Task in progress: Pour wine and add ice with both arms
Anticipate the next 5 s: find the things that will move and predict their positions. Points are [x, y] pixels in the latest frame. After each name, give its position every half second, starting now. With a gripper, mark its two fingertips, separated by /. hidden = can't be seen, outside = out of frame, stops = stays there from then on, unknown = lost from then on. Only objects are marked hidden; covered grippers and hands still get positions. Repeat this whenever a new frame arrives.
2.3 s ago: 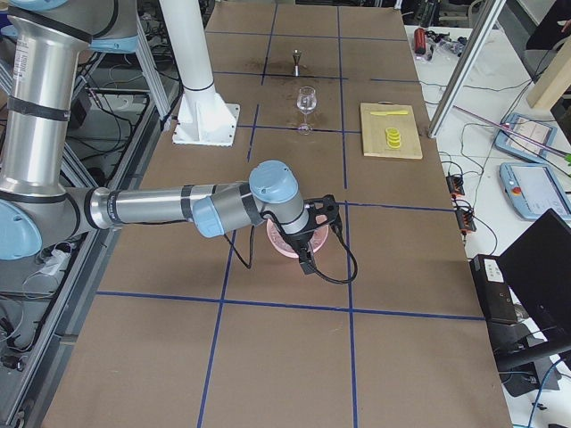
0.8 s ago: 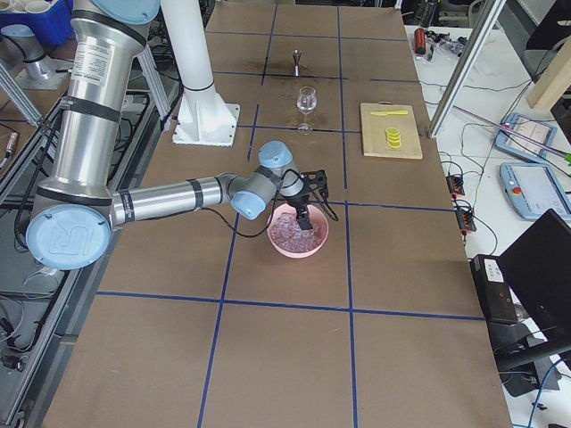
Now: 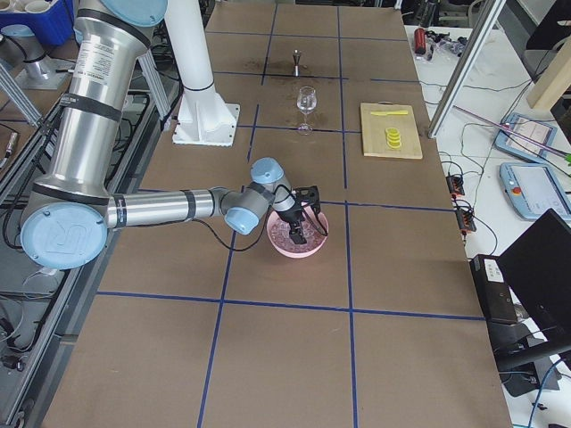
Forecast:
clear ice cube: [296, 240] [296, 240] [296, 240] [297, 236] [299, 223] [300, 210] [307, 186] [315, 160] [323, 133] [321, 116] [315, 101]
robot's right gripper: [303, 223]/[305, 243] [299, 224]/[301, 244] [299, 223]/[300, 243] [300, 230]/[301, 240] [300, 232]/[301, 237] [304, 210]/[305, 215] [310, 184]/[311, 189] [322, 158]/[324, 163] [326, 118]/[327, 122] [314, 94]/[315, 97] [311, 85]/[311, 88]

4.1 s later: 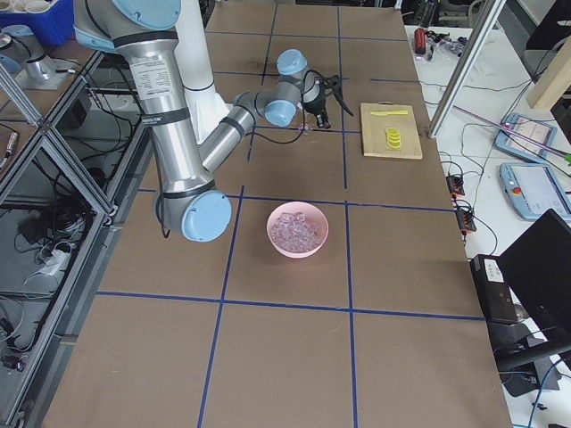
clear ice cube: [325, 128] [320, 113] [314, 98] [310, 88] [308, 94] [307, 104] [307, 104] [307, 104] hidden hidden [307, 104]
robot's right gripper: [324, 111]/[325, 115] [312, 90]/[313, 94] [312, 84]/[312, 88] [310, 86]/[310, 89] [308, 87]/[309, 94] [306, 84]/[308, 97] [317, 98]/[321, 111] [334, 127]/[344, 142] [334, 176]/[348, 194] [313, 233]/[325, 258] [299, 269]/[306, 297]

